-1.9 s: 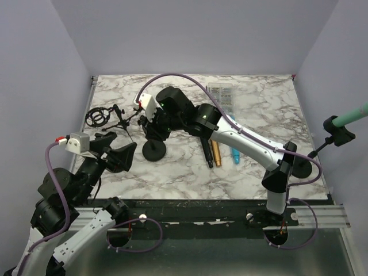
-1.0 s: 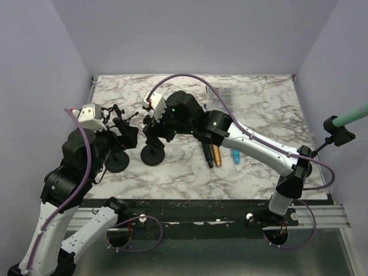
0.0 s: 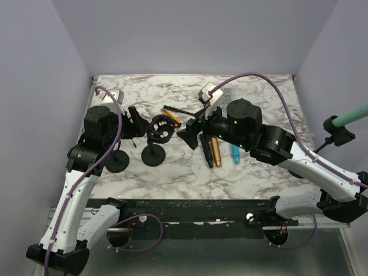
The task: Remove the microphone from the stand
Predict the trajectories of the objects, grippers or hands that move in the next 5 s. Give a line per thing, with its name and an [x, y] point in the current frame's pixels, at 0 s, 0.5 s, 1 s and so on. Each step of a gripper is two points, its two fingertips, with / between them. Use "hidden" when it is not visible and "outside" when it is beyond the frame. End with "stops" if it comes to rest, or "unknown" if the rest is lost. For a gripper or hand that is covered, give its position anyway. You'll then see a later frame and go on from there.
black stand with ring shock mount: [158, 140] [158, 141] [158, 141] [158, 141] [158, 147] stops
robot's left gripper: [133, 122]/[147, 121] [136, 123]/[148, 123] [137, 122]/[148, 122] [139, 124]/[149, 123] [141, 136]/[148, 134] [136, 141]/[150, 136] [128, 107]/[149, 105] [142, 100]/[161, 105] [154, 114]/[171, 121] [156, 117]/[174, 128] [152, 117]/[171, 128]
robot's right gripper: [178, 132]/[194, 115] [183, 135]/[201, 119] [184, 139]/[201, 124] [188, 140]/[205, 125] [191, 143]/[208, 128] [191, 146]/[207, 130] [196, 147]/[212, 132] [220, 137]/[243, 133] [262, 127]/[286, 137] [263, 119]/[286, 129] [301, 100]/[324, 117]

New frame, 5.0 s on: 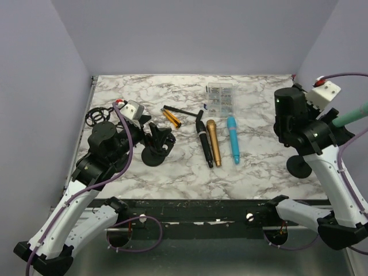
mint green microphone: [359, 113] [359, 113] [359, 113] hidden [329, 87] [310, 81] [292, 77] [280, 76] [270, 78] stops
black round-base stand with clip: [321, 148] [321, 148] [321, 148] [320, 147] [309, 138] [285, 127] [265, 122] [254, 121] [249, 122] stops
blue microphone: [233, 140] [233, 140] [233, 140] [233, 140] [233, 140] [233, 140] [233, 140] [231, 140] [226, 140] stops
robot's left gripper: [152, 117]/[171, 128] [152, 117]/[171, 128] [153, 117]/[172, 129] [153, 117]/[172, 128] [153, 116]/[172, 127] [154, 117]/[173, 127] [154, 117]/[174, 127] [154, 117]/[173, 126] [157, 117]/[176, 128] [172, 111]/[188, 123] [211, 96]/[229, 110]
robot's right gripper: [299, 101]/[322, 117] [329, 100]/[351, 121] [339, 100]/[357, 121] [340, 100]/[353, 113] [328, 91]/[338, 97] [293, 81]/[302, 84] [273, 80]/[281, 81] [251, 81]/[258, 81] [249, 79]/[259, 80] [255, 84]/[275, 88] [274, 97]/[295, 105]

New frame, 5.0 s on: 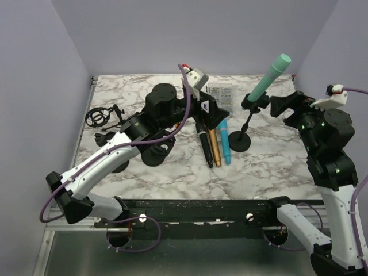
mint green microphone: [269, 78] [269, 78] [269, 78] [271, 80] [272, 82] [237, 98] [197, 117] [182, 126] [177, 130] [174, 130] [167, 127]
black round-base stand with clip: [248, 122] [248, 122] [248, 122] [249, 123] [248, 132] [217, 150] [184, 165] [178, 169] stops
robot's left gripper: [211, 96]/[228, 111] [245, 77]/[266, 91] [254, 78]/[274, 92] [267, 82]/[273, 87] [269, 89]/[275, 95] [246, 100]/[250, 108] [200, 127]/[204, 135] [191, 131]/[194, 139] [187, 134]/[190, 142] [186, 134]/[189, 142] [184, 131]/[187, 140]
robot's right gripper: [274, 96]/[295, 104] [290, 117]/[311, 127] [289, 121]/[310, 130] [290, 123]/[312, 131] [289, 123]/[312, 131] [266, 124]/[288, 126] [236, 123]/[252, 124] [209, 141]/[218, 133] [186, 167]/[188, 146] [179, 162]/[181, 144] [179, 155]/[181, 146]

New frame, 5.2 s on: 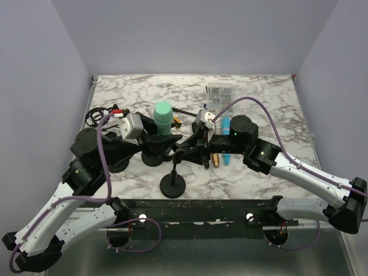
mint green microphone: [164, 126] [112, 120] [114, 117] [136, 115] [153, 113] [165, 114] [191, 104] [224, 108] [239, 135] [236, 139] [232, 141]
black round-base stand with clip: [175, 171] [178, 163] [180, 162] stops
robot's left gripper: [177, 125]/[181, 134] [117, 111]/[124, 118] [125, 113]/[133, 119] [155, 112]/[161, 117] [177, 111]/[180, 114] [184, 113]/[187, 115] [170, 109]/[180, 120] [145, 110]/[162, 118] [146, 112]/[163, 120] [147, 116]/[164, 123] [147, 117]/[165, 124]
robot's right gripper: [179, 155]/[181, 145] [180, 149]/[183, 139] [179, 149]/[184, 136] [183, 141]/[194, 123] [175, 145]/[176, 133] [172, 139]/[172, 136] [188, 124]/[191, 121] [228, 129]/[235, 129] [237, 149]/[243, 149] [233, 152]/[239, 153] [229, 151]/[239, 153]

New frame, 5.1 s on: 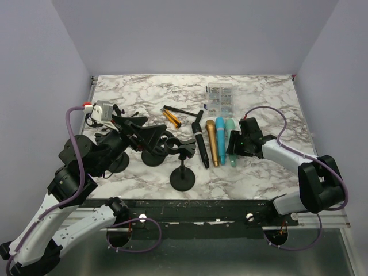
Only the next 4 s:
robot's left gripper: [148, 118]/[166, 124] [150, 123]/[168, 129] [154, 126]/[172, 133] [159, 134]/[172, 139] [164, 136]/[171, 139] [170, 146]/[174, 148] [164, 150]/[174, 153] [139, 121]/[158, 129] [92, 120]/[116, 127]
robot's right gripper: [228, 151]/[240, 153] [221, 136]/[236, 139] [209, 126]/[213, 126] [189, 141]/[192, 138] [182, 142]/[185, 140] [185, 150]/[189, 148] [185, 152]/[194, 149] [206, 116]/[224, 112] [265, 103]/[289, 106]

